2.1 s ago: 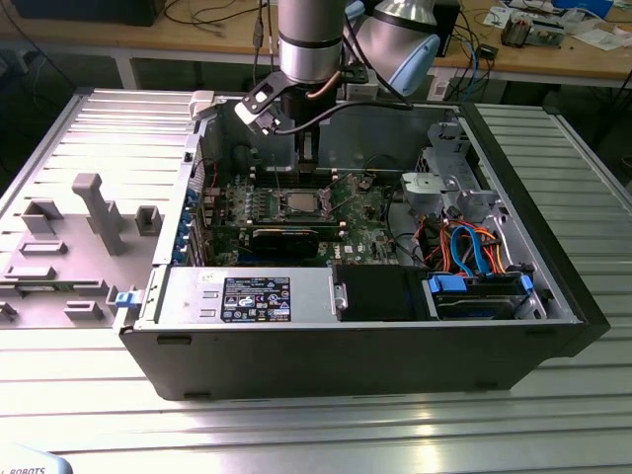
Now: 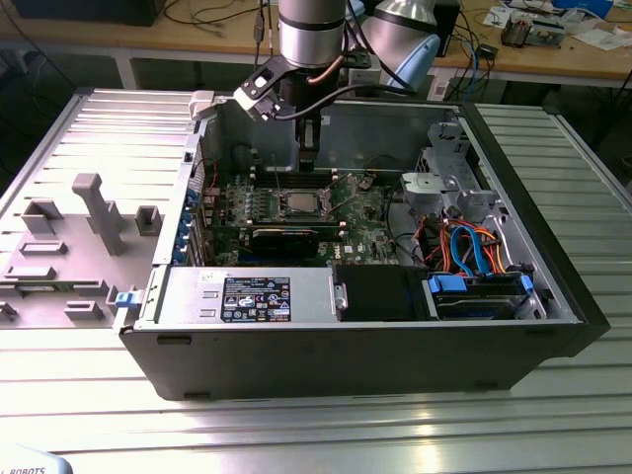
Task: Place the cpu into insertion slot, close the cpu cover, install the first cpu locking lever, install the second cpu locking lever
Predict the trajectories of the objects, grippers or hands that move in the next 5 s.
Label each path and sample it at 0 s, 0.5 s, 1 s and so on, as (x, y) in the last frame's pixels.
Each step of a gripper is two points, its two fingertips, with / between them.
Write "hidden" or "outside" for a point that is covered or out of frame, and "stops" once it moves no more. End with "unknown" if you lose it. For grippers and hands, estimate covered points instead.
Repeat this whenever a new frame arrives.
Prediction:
gripper: (306, 170)/(306, 169) (306, 170)/(306, 169) (310, 170)/(310, 170) (313, 170)/(313, 170) (315, 170)/(315, 170) (320, 171)/(320, 170) stops

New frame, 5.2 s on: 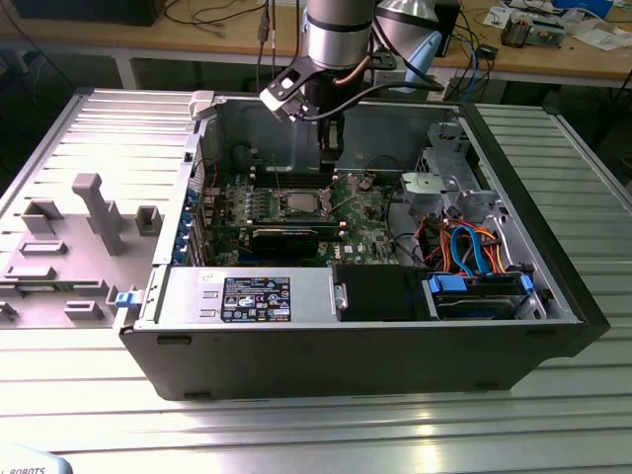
gripper: (324, 171)/(324, 171) (328, 171)/(328, 171) (331, 171)/(331, 171) (333, 171)/(333, 171) (336, 171)/(336, 171) (339, 171)/(339, 171) (342, 172)/(342, 172) (344, 172)/(344, 172) stops

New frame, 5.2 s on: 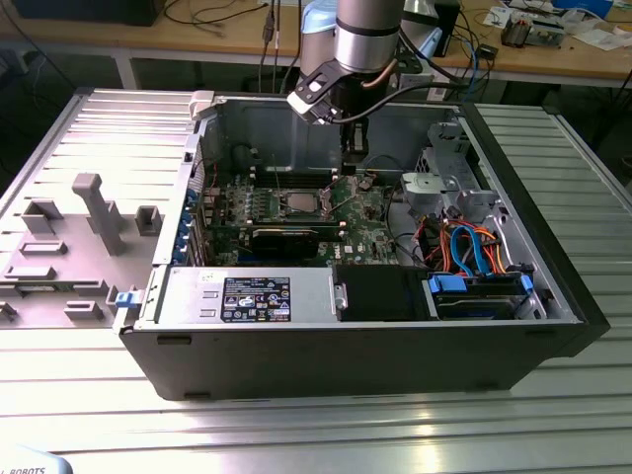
gripper: (347, 173)/(347, 172) (347, 173)/(347, 172) (348, 173)/(348, 172) (350, 173)/(350, 172) (357, 173)/(357, 173) (363, 175)/(363, 174) (367, 177)/(367, 177) (368, 178)/(368, 178) (368, 180)/(368, 180) (366, 185)/(366, 184) (365, 186)/(365, 186)

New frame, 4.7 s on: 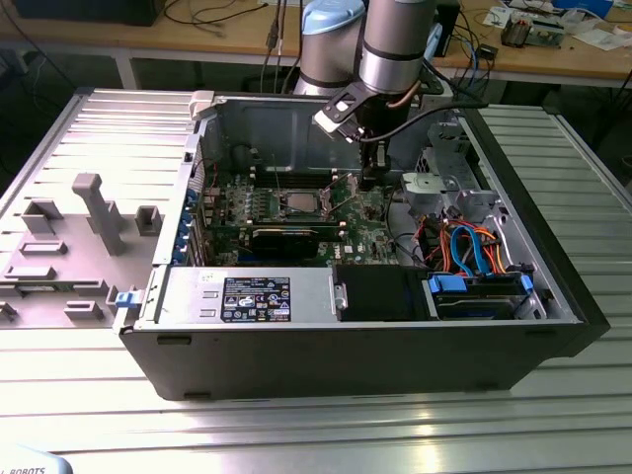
gripper: (366, 186)/(366, 185) (364, 186)/(364, 186) (363, 187)/(363, 187) (356, 187)/(356, 186) (355, 187)/(355, 187) stops

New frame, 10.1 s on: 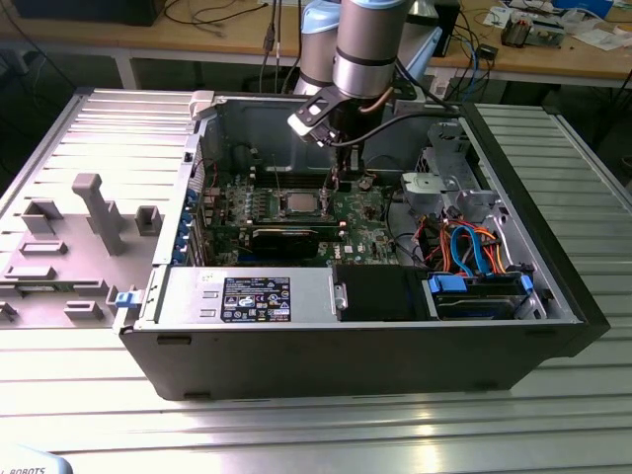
metal CPU socket cover: (329, 189) (329, 189) (328, 189) (328, 189) (328, 189) (327, 188) (326, 188) (325, 188) (305, 197) (302, 202) (302, 202)
gripper: (342, 189)/(342, 189) (342, 189)/(342, 189) (341, 189)/(341, 189) (341, 189)/(341, 189) (341, 188)/(341, 188) (341, 186)/(341, 185) (341, 185)/(341, 184) (337, 185)/(337, 184) (336, 185)/(335, 184) (329, 186)/(329, 185) (327, 186)/(327, 186)

